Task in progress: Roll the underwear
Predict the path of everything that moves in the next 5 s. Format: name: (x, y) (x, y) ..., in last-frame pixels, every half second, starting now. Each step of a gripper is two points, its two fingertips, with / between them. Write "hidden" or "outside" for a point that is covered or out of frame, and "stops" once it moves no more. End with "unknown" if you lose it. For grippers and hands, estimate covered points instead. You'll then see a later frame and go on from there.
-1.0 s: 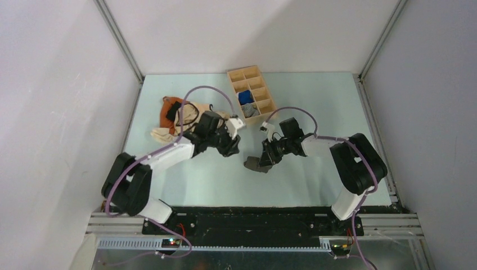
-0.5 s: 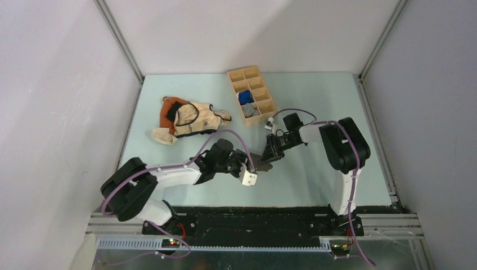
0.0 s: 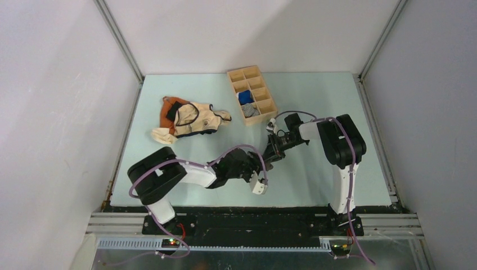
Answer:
dark grey-brown underwear: (262, 163) (263, 160) hidden hidden (259, 159) (257, 156) (252, 152) (252, 147) (265, 134) (275, 108) (268, 108)
robot's left gripper: (261, 157)/(257, 166) (259, 158)/(259, 158) (259, 156)/(259, 156) (256, 160)/(256, 160) (258, 161)/(258, 161) (258, 160)/(258, 160) (257, 159)/(257, 159) (249, 147)/(253, 159) (221, 129)/(230, 138) (213, 145)/(223, 155) (207, 145)/(219, 155)
robot's right gripper: (261, 163)/(261, 163) (263, 160)/(264, 161) (267, 148)/(276, 154) (304, 146)/(315, 132) (277, 183)/(276, 171) (265, 171)/(264, 157) (259, 163)/(258, 151) (255, 151)/(255, 151) (271, 129)/(271, 129) (284, 98)/(284, 98) (272, 104)/(272, 104)

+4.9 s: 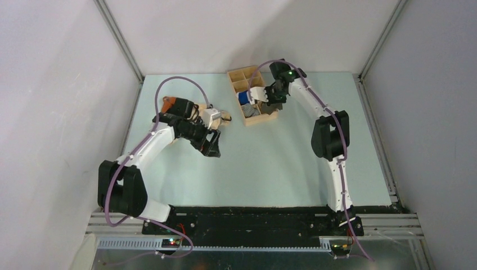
dark grey-brown underwear: (269, 108) (267, 109) (266, 108) (265, 109) (267, 115) (270, 119) (272, 122) (272, 122) (271, 122) (268, 126) (268, 127)
wooden compartment box: (252, 95) (252, 94) (251, 93) (253, 95) (258, 100) (264, 102) (267, 104) (267, 104) (267, 105) stops
robot's left gripper: (209, 145)/(220, 155) (205, 146)/(217, 156) (200, 152)/(212, 161) (196, 157)/(207, 166) (198, 146)/(209, 156) (196, 148)/(207, 159) (198, 148)/(209, 159) (198, 148)/(210, 158) (198, 147)/(210, 157) (196, 149)/(208, 159) (192, 132)/(207, 141)
robot's right gripper: (274, 102)/(274, 102) (267, 103)/(267, 103) (266, 109)/(266, 109) (265, 111)/(265, 111) (269, 120)/(269, 120) (270, 126)/(272, 118) (272, 123)/(275, 117) (279, 125)/(280, 123) (277, 128)/(277, 128) (273, 133)/(273, 132) (270, 132)/(273, 125)

